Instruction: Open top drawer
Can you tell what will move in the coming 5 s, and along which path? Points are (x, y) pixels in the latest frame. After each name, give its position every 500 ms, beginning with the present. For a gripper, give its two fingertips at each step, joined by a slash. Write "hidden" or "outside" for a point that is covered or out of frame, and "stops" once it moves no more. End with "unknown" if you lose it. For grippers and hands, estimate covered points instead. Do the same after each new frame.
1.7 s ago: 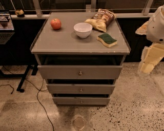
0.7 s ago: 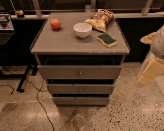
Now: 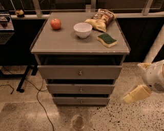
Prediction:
robot gripper: (123, 102)/(138, 65) (113, 94)/(131, 64) (110, 93)/(129, 65) (108, 93)/(129, 67) (105, 90)/(126, 70) (100, 87)/(121, 70) (100, 83)/(115, 71) (104, 79)/(110, 74) (106, 76)/(107, 75) (105, 73)/(106, 71) (103, 69)/(104, 67)

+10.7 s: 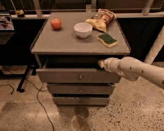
gray top drawer: (80, 70) (80, 70) (80, 70) (80, 71) (80, 72) (80, 72) (80, 72) (80, 73) (80, 73) (80, 75) (80, 76)
robot gripper: (98, 62)/(99, 61) (98, 64)/(99, 63) (98, 66)/(99, 65) (99, 67)/(100, 66) (101, 69)/(102, 67) (100, 66)/(101, 65) (98, 65)/(99, 64) (98, 68)/(99, 66) (98, 70)/(99, 69) (101, 72)/(102, 71) (102, 74)/(103, 73)

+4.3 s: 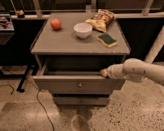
gray top drawer: (80, 75) (80, 76) (80, 77) (80, 79) (80, 80) (80, 82) (80, 83) stops
robot gripper: (100, 72)/(101, 71) (102, 74)/(103, 72) (103, 76)/(103, 74) (103, 78)/(104, 77) (104, 80)/(105, 79) (105, 83)/(106, 81) (106, 84)/(106, 83) (106, 84)/(107, 82) (107, 78)/(108, 76) (105, 73)/(110, 72) (98, 73)/(117, 71)

